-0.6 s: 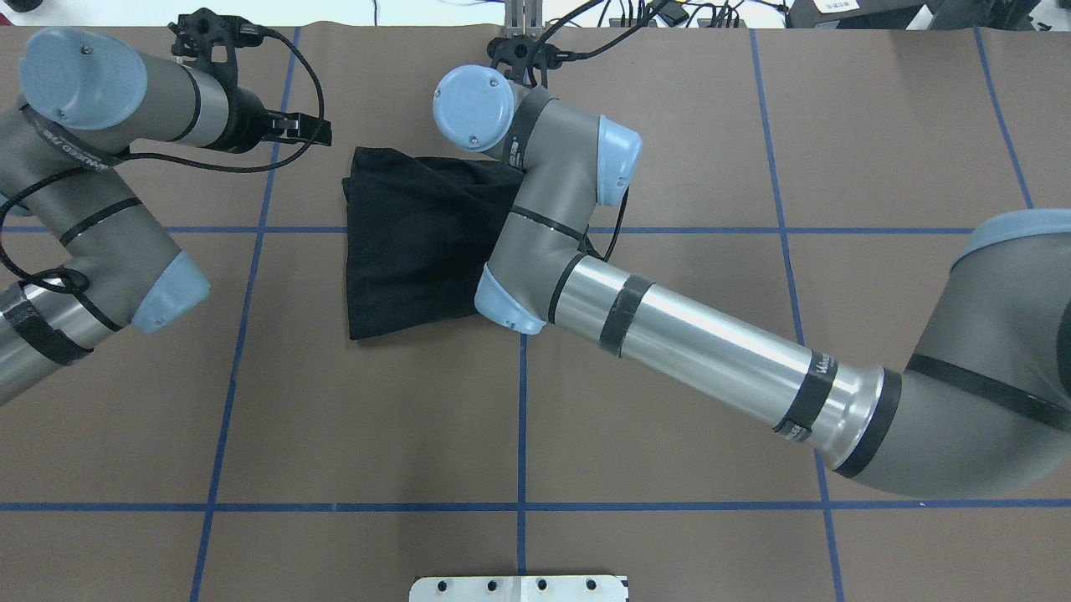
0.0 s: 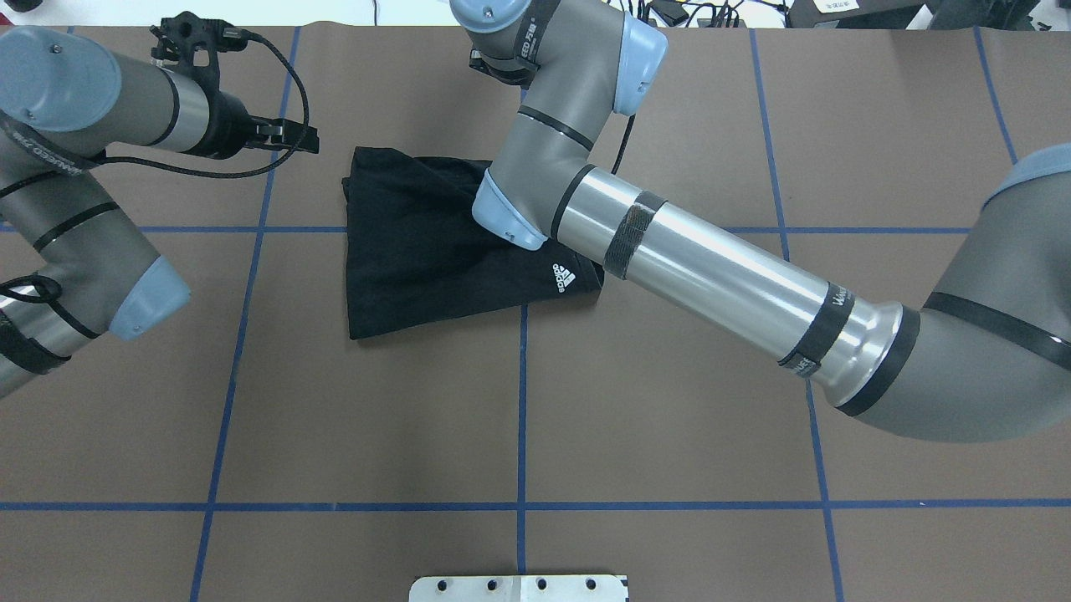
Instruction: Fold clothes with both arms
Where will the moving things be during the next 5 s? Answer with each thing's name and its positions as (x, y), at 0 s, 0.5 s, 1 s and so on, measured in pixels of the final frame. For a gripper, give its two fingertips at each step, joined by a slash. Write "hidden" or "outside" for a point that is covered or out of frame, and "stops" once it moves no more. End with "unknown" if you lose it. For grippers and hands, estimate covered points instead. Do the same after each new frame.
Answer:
robot's left gripper: (256, 139)/(316, 145) (182, 133)/(247, 145) (18, 112)/(93, 124) outside outside outside stops
robot's right gripper: (530, 85)/(531, 85) (623, 103)/(660, 101) (805, 129)/(870, 121) (1019, 169)/outside outside outside outside outside outside outside outside

